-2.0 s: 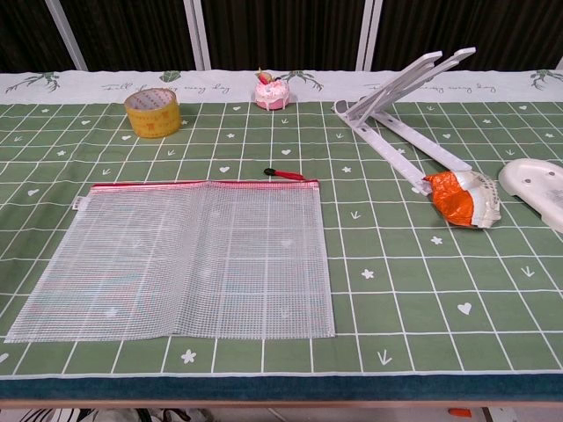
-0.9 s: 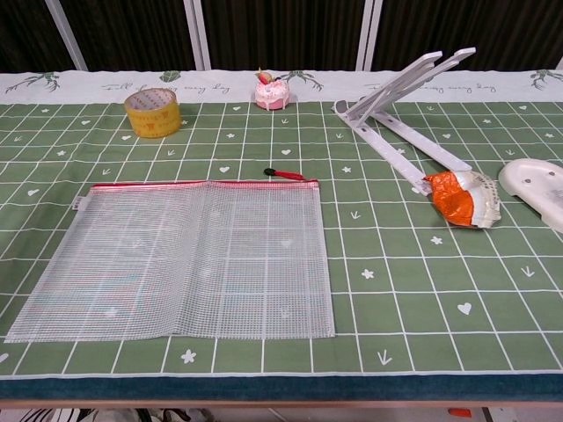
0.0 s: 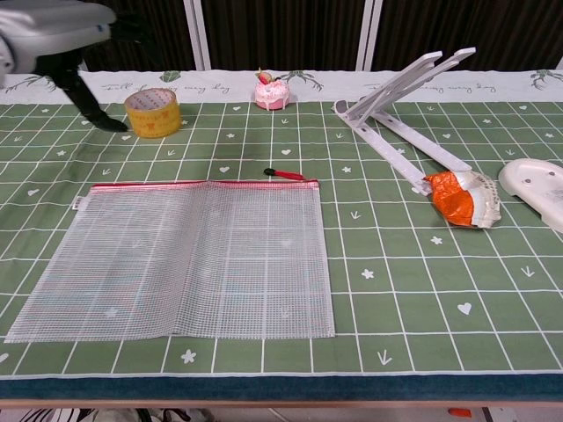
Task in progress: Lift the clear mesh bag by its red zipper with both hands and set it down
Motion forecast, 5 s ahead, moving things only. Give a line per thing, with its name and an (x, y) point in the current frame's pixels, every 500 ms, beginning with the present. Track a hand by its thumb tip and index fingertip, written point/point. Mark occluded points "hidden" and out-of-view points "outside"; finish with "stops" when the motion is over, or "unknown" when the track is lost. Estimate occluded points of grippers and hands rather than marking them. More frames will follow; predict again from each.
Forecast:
clear mesh bag with red zipper: (189, 261) (189, 261) (189, 261) (189, 261) (189, 261) (189, 261) (189, 261) (198, 254) (245, 229) (260, 221) (269, 214)
left robot hand: (123, 128)/(159, 62) (213, 137)/(234, 100) (250, 156)/(262, 133) (260, 177)/(272, 158) (266, 181)/(274, 168) (263, 181)/(271, 172) (273, 164)/(281, 156) (305, 114)/(316, 105) (341, 62)/(354, 52) (354, 34)/(368, 22) (361, 18)/(375, 6)
right robot hand: outside outside outside outside outside outside outside outside outside (532, 107)/(523, 82) (403, 102)/(406, 91)

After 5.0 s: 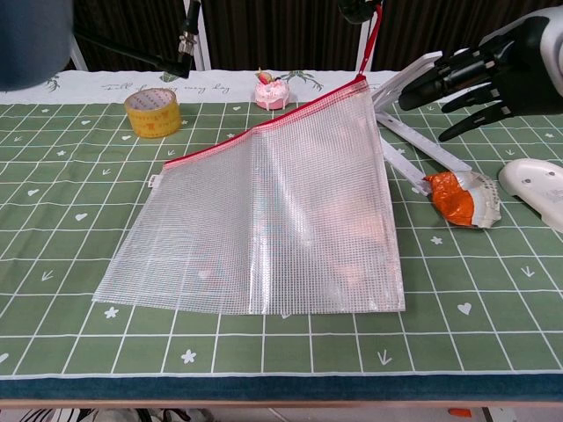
clear mesh bag with red zipper: (269, 214) (274, 211) (273, 212) (269, 213) (267, 213) (267, 212) (273, 206) (280, 190) (294, 173) (318, 162) (312, 121)
left robot hand: (361, 18)/(375, 6) (365, 15)/(378, 4) (365, 14)/(378, 3) (356, 14)/(369, 2) (356, 12)/(369, 2) (354, 11)/(368, 0) (338, 16)/(352, 5) (302, 28)/(316, 17) (272, 39)/(285, 29) (242, 33)/(255, 22) (179, 23)/(193, 13)
right robot hand: (403, 102)/(406, 91) (370, 99)/(378, 91) (355, 102)/(365, 94) (345, 93)/(355, 88) (344, 87)/(353, 82) (348, 84)/(357, 80) (351, 74)/(360, 71) (345, 47)/(354, 45) (343, 18)/(354, 18) (369, 4)/(378, 4) outside

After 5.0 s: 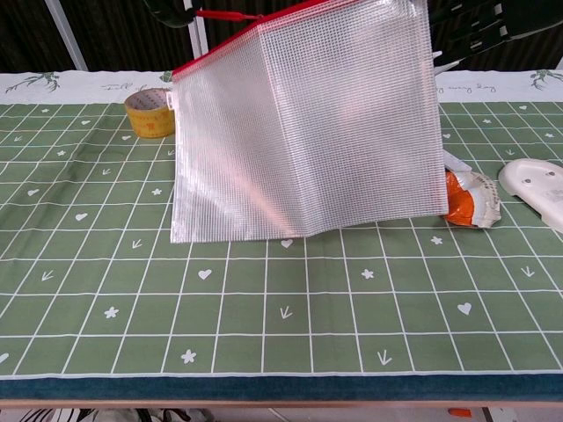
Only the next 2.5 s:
clear mesh bag with red zipper: (312, 121) (306, 113) (316, 106) (305, 130) (267, 205) (267, 205)
left robot hand: (179, 23)/(193, 13) (102, 18)/(116, 10) (67, 27)/(82, 18) (62, 40)/(71, 25) (60, 68)/(43, 25) (31, 84)/(11, 40)
right robot hand: outside (449, 0)/(456, 3) (466, 0)/(471, 4) (459, 8)/(469, 6) (457, 37)/(479, 13) (515, 73)/(536, 31)

